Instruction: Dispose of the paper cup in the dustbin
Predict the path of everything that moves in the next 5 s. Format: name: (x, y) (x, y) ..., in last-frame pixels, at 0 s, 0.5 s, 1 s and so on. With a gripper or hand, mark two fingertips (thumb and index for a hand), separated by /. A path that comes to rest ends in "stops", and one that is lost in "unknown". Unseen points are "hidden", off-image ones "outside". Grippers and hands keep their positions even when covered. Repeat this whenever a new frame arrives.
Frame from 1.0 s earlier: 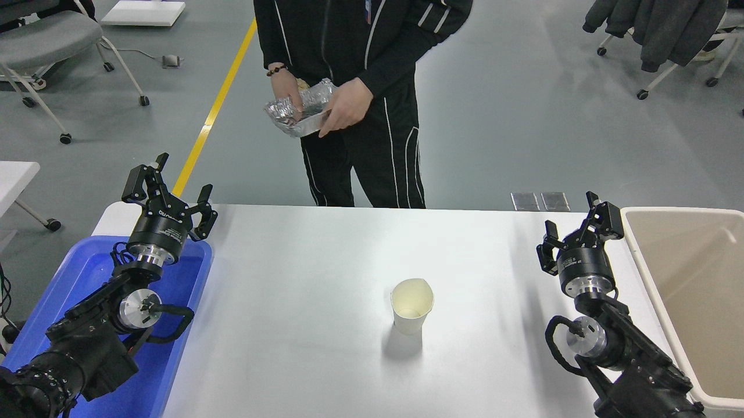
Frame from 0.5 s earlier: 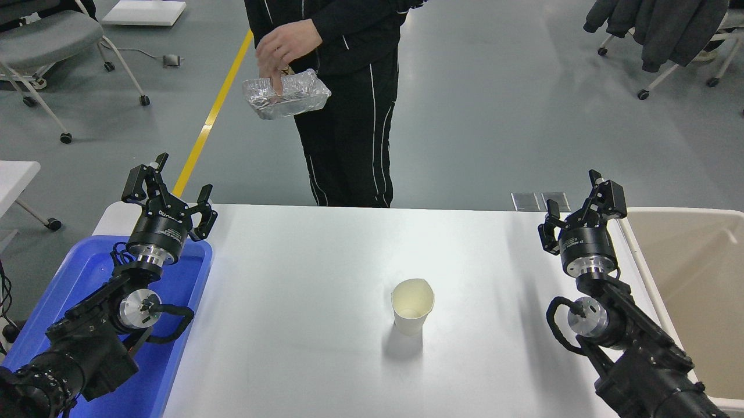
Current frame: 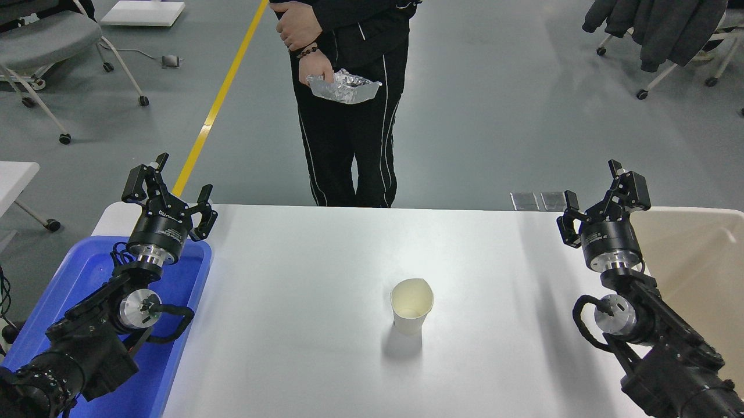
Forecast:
white paper cup: (412, 305) (412, 305) (412, 305) (412, 305) (412, 305) (412, 305) (412, 305) (414, 302) (412, 287) (414, 219) (451, 118)
aluminium foil tray: (344, 87) (333, 86) (274, 87) (273, 85) (292, 88) stops
left hand: (331, 81)/(320, 91) (320, 79)/(308, 88) (261, 86)/(249, 92) (262, 87)/(249, 91) (281, 92)/(269, 95) (285, 89)/(272, 94) stops
right hand: (272, 6)/(278, 29) (258, 8)/(266, 30) (198, 13)/(207, 32) (199, 12)/(207, 31) (214, 17)/(223, 34) stops
robot's right gripper: (616, 158)/(574, 186) (634, 163)/(596, 193) (609, 131)/(595, 168) (469, 169)/(499, 179) (410, 271)/(439, 249) (407, 298)/(435, 274) (415, 303)/(421, 298) (419, 297)/(419, 297) (415, 284)/(415, 284) (421, 210)/(421, 210) (462, 102)/(462, 102)

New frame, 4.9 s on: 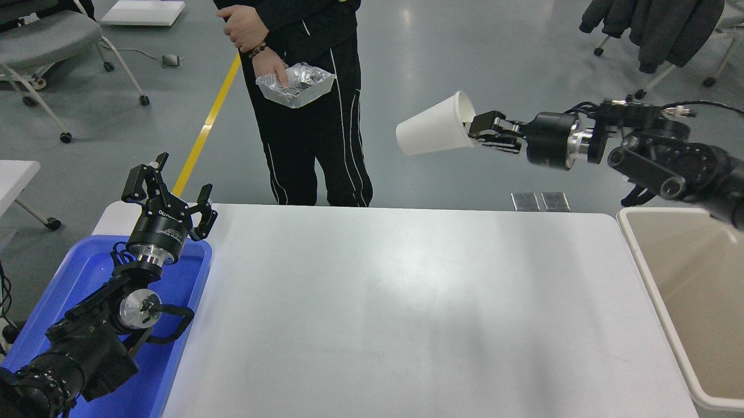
white paper cup: (437, 127) (508, 85) (693, 139) hidden hidden (722, 305) (694, 353) hidden hidden hidden hidden
aluminium foil tray: (295, 85) (294, 85) (295, 85) (294, 86) (292, 86) (287, 86) (270, 87) (262, 84) stops
left hand: (286, 86)/(272, 91) (285, 87)/(272, 92) (285, 87)/(272, 92) (282, 87)/(270, 92) (281, 86)/(269, 92) (277, 87)/(264, 92) (261, 89)/(247, 94) (254, 86)/(240, 91) stops
right hand: (217, 13)/(226, 31) (217, 13)/(226, 31) (216, 13)/(224, 31) (215, 14)/(223, 33) (213, 16)/(221, 35) (207, 20)/(212, 43) (186, 22)/(193, 49) (178, 20)/(187, 45) stops
robot's right gripper: (454, 116)/(454, 116) (548, 92)/(548, 92) (714, 146)/(714, 146) outside outside outside outside (729, 185)/outside (711, 54)/(696, 107) (681, 19)/(641, 71) (641, 106)/(599, 141)

